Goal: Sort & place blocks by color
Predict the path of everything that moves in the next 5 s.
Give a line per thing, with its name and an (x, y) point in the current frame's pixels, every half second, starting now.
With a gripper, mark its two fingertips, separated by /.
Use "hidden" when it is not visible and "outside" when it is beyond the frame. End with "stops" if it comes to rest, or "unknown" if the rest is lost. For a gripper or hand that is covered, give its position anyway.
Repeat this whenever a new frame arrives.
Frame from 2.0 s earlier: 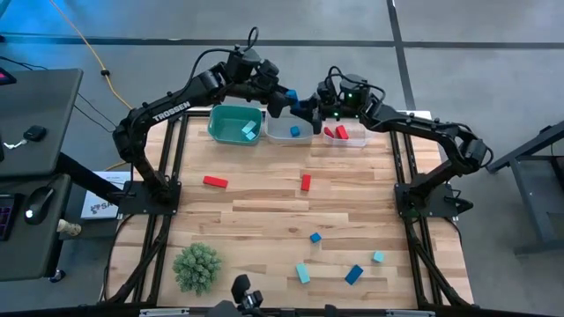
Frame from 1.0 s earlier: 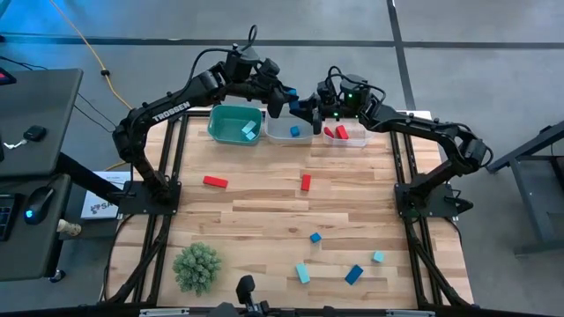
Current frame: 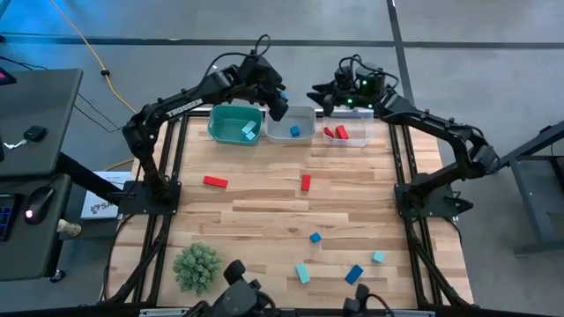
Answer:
blue oblong block: (281, 98) hidden hidden hidden hidden (285, 131) stops
robot's left gripper: (286, 99)/(286, 100) (292, 113)/(292, 113) (290, 125)/(291, 125) (287, 127)/(289, 129) (285, 124)/(289, 129) (282, 107)/(286, 112) (270, 98)/(274, 104) (258, 120)/(261, 127) (263, 133)/(265, 141) (262, 148)/(262, 156) (262, 148)/(263, 157)
robot's right gripper: (307, 94)/(312, 88) (313, 92)/(318, 86) (313, 96)/(319, 90) (313, 96)/(319, 91) (312, 99)/(317, 94) (314, 106)/(317, 99) (313, 122)/(316, 117) (311, 145)/(317, 144) (313, 182)/(321, 180) (323, 214)/(333, 213) (343, 238)/(355, 237)

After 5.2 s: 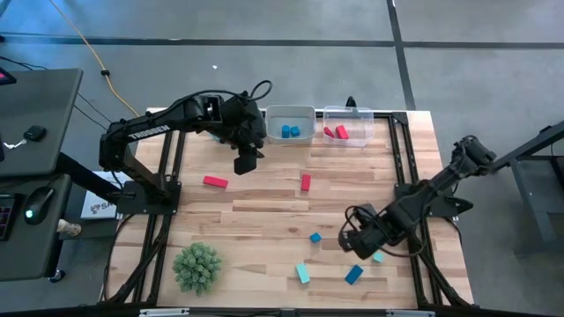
robot's right gripper: (352, 244)/(364, 240) (373, 259)/(380, 248) (380, 260)/(384, 246) (380, 263)/(384, 249) (383, 264)/(388, 251) (386, 237)/(392, 224) (388, 237)/(393, 226) (385, 254)/(389, 244) (381, 261)/(385, 250) stops

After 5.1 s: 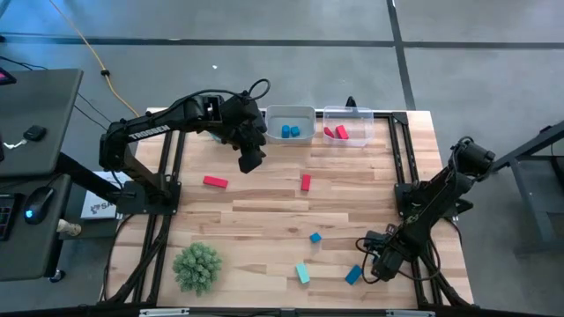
light teal cube: hidden hidden hidden (340, 225) (325, 211) (306, 189) (299, 166) (296, 148) (301, 147) (300, 148) hidden
robot's left gripper: (263, 148)/(265, 156) (263, 148)/(265, 156) (263, 148)/(265, 156) (264, 147)/(264, 156) (264, 147)/(264, 156) (269, 144)/(271, 152) (272, 138)/(276, 144) (285, 138)/(291, 142) (291, 139)/(296, 143) stops
robot's right gripper: (378, 264)/(382, 253) (378, 264)/(380, 258) (367, 263)/(370, 258) (346, 239)/(350, 235) (324, 216)/(328, 212) (305, 196)/(308, 191) (296, 168)/(298, 162) (295, 152)/(298, 146) (298, 152)/(300, 146) (294, 152)/(296, 146) (292, 151)/(294, 145)

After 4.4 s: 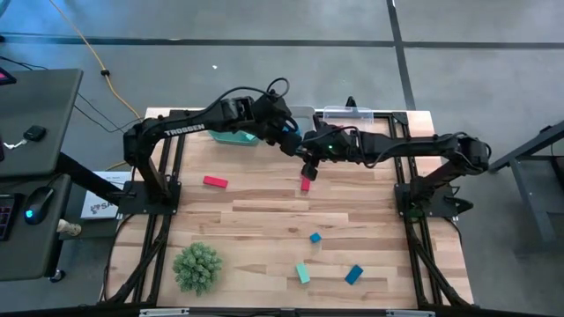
robot's left gripper: (292, 140)/(298, 144) (291, 140)/(297, 143) (291, 140)/(297, 143) (292, 140)/(298, 143) (295, 138)/(298, 140) (298, 141)/(299, 142) (299, 143)/(299, 144) (297, 145)/(297, 145) (284, 134)/(285, 135) (264, 119)/(265, 120) (252, 107)/(253, 108)
robot's right gripper: (295, 152)/(297, 146) (292, 151)/(295, 145) (293, 150)/(295, 144) (291, 147)/(293, 141) (291, 148)/(293, 142) (291, 147)/(294, 140) (292, 146)/(295, 139) (291, 148)/(297, 136) (295, 149)/(300, 137) (295, 145)/(302, 134) (297, 136)/(306, 127)

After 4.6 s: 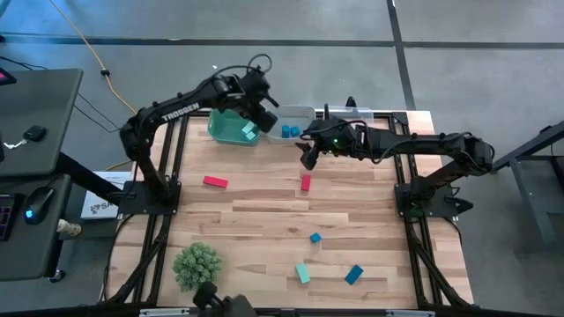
robot's left gripper: (261, 115)/(261, 115) (253, 110)/(253, 111) (254, 119)/(255, 120) (255, 124)/(256, 124) (253, 122)/(254, 122) (252, 121)/(255, 122) (251, 121)/(256, 123) (252, 121)/(257, 124) (251, 111)/(256, 114) (241, 97)/(246, 101) (232, 105)/(236, 110)
robot's right gripper: (295, 143)/(303, 133) (298, 136)/(306, 126) (298, 134)/(307, 125) (298, 136)/(305, 126) (298, 137)/(306, 127) (298, 138)/(306, 127) (298, 138)/(306, 127) (297, 143)/(305, 135) (295, 156)/(302, 150) (288, 156)/(295, 149) (292, 174)/(299, 166)

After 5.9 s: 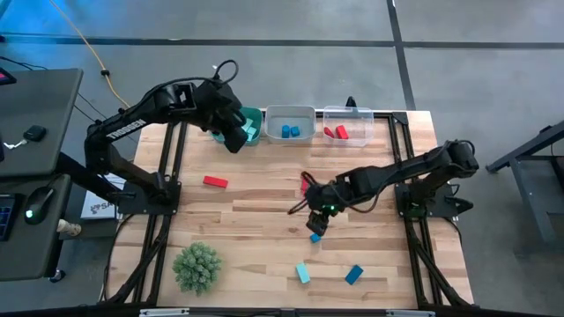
small blue cube: (316, 237) hidden hidden hidden hidden hidden hidden hidden hidden hidden (287, 125)
robot's left gripper: (241, 129)/(245, 133) (245, 143)/(249, 149) (246, 147)/(249, 152) (245, 146)/(249, 152) (245, 146)/(249, 152) (245, 146)/(249, 152) (245, 145)/(249, 151) (245, 145)/(249, 151) (244, 142)/(247, 149) stops
robot's right gripper: (310, 221)/(316, 210) (321, 246)/(317, 230) (323, 248)/(318, 233) (320, 244)/(316, 229) (319, 242)/(317, 231) (318, 242)/(317, 235) (317, 239)/(317, 237) (303, 226)/(303, 226) (296, 204)/(296, 204) (287, 171)/(287, 171) (291, 127)/(291, 127)

